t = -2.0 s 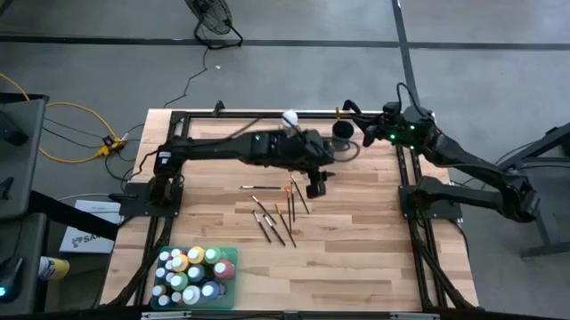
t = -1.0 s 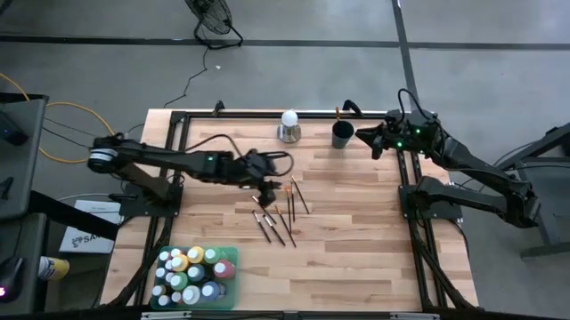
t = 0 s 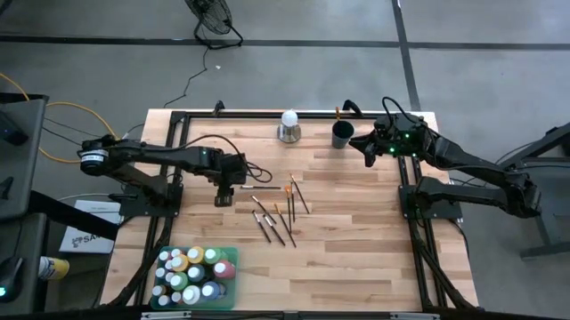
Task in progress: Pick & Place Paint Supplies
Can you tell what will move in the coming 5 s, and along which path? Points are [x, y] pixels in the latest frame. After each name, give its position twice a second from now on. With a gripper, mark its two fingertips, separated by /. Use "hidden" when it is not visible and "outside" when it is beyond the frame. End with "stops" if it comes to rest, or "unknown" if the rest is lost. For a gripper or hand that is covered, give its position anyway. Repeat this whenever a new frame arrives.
black paintbrush with white tip: [260, 188] [260, 188] [260, 187] [261, 187] [262, 185] [272, 174] [283, 156] [284, 152] [284, 153] stops
robot's left gripper: [234, 182]/[233, 191] [241, 184]/[240, 193] [241, 184]/[241, 192] [241, 183]/[240, 185] [240, 185]/[240, 185] [248, 176]/[248, 176] [261, 152]/[261, 152] stops
robot's right gripper: [348, 142]/[350, 140] [348, 141]/[350, 139] [348, 141]/[350, 139] [348, 141]/[350, 139] [348, 142]/[349, 140] [344, 143]/[346, 141] [330, 152]/[331, 147] [295, 156]/[299, 141] [285, 162]/[287, 149] [274, 159]/[276, 147] [276, 152]/[277, 149]

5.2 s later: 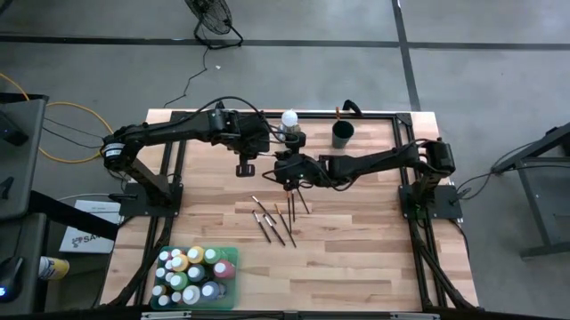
black paintbrush with white tip: [281, 156] [282, 156] [310, 140] [334, 126] [346, 119] [343, 114] [342, 114] [341, 115] [339, 123] stops
robot's left gripper: [258, 154]/[258, 154] [258, 153]/[258, 154] [255, 141]/[256, 145] [259, 141]/[260, 145] stops
robot's right gripper: [276, 154]/[276, 152] [277, 154]/[278, 153] [299, 137]/[299, 136] [331, 124]/[332, 124] [341, 112]/[342, 112] [338, 110]/[338, 110] [338, 108]/[339, 108] [338, 109]/[339, 109] [337, 109]/[340, 108] [339, 105]/[341, 104] [338, 100]/[341, 99]

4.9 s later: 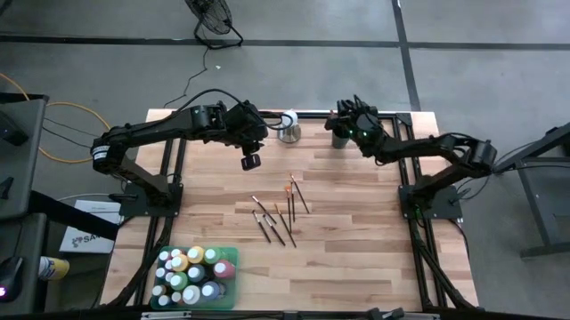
robot's left gripper: [262, 139]/[263, 144] [262, 139]/[263, 144] [262, 139]/[263, 144] [262, 139]/[263, 144] [262, 139]/[263, 144] [262, 139]/[263, 144] [260, 141]/[261, 145] [258, 140]/[259, 144] [245, 137]/[246, 142] [233, 135]/[234, 140] [230, 137]/[231, 142]
robot's right gripper: [338, 101]/[341, 101] [346, 100]/[347, 99] [348, 127]/[348, 127] [342, 131]/[342, 131] [341, 133]/[341, 133] [344, 130]/[344, 130] [343, 127]/[343, 127] [319, 144]/[319, 144] [295, 163]/[296, 163] [289, 175]/[297, 171] [288, 169]/[296, 164]

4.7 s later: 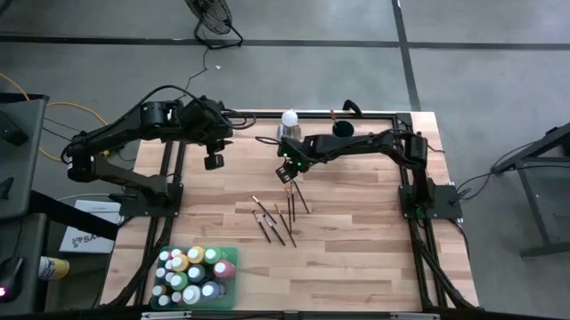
black paintbrush with tan tip: [300, 194] [300, 194] [300, 194] [300, 194] [303, 191] [306, 192] [306, 176] [316, 149] [334, 123] stops
robot's left gripper: [231, 136]/[232, 141] [229, 138]/[229, 143] [228, 139]/[228, 144] [224, 147]/[225, 152] stops
robot's right gripper: [289, 171]/[296, 167] [288, 171]/[295, 167] [287, 172]/[295, 168] [289, 178]/[297, 173] [292, 178]/[295, 176] [292, 180]/[292, 180] [291, 163]/[291, 163] [315, 121]/[315, 121] [341, 95]/[341, 95] [343, 104]/[343, 104] [339, 110]/[339, 110]

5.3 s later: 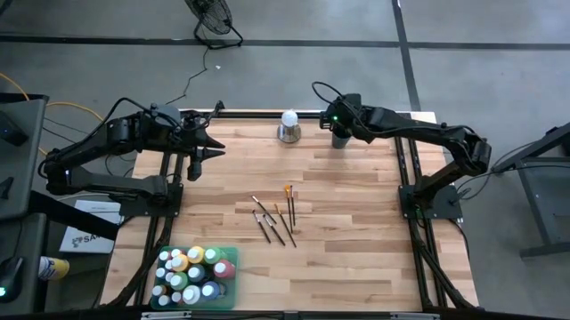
robot's right gripper: [338, 113]/[342, 113] [309, 133]/[315, 133] [287, 161]/[293, 160] [281, 165]/[287, 164] [290, 171]/[297, 170] [292, 186]/[299, 185] [291, 185]/[298, 184] [295, 186]/[301, 185] [296, 186]/[300, 186] stops

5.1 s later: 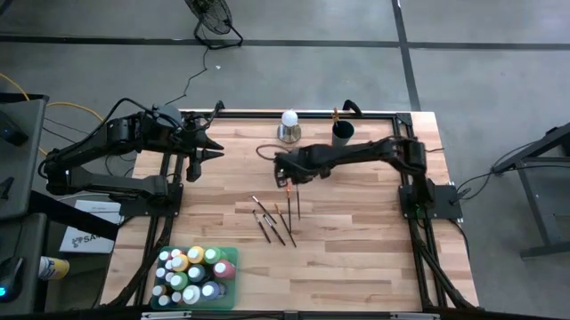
thin dark paintbrush: [297, 199] [324, 147] [339, 124] hidden hidden hidden [342, 129] stops
robot's left gripper: [224, 148]/[224, 153] [224, 148]/[224, 154] [224, 148]/[224, 153] [224, 148]/[224, 153] [224, 148]/[224, 153] [232, 150]/[233, 155] [242, 176]/[241, 180] [253, 201]/[250, 205] [257, 208]/[253, 213] stops
robot's right gripper: [297, 179]/[297, 179] [329, 124]/[329, 124] [352, 96]/[352, 96] [353, 99]/[353, 99] [348, 104]/[352, 104] [348, 110]/[357, 109] [368, 112]/[377, 108] [379, 110]/[388, 106] stops

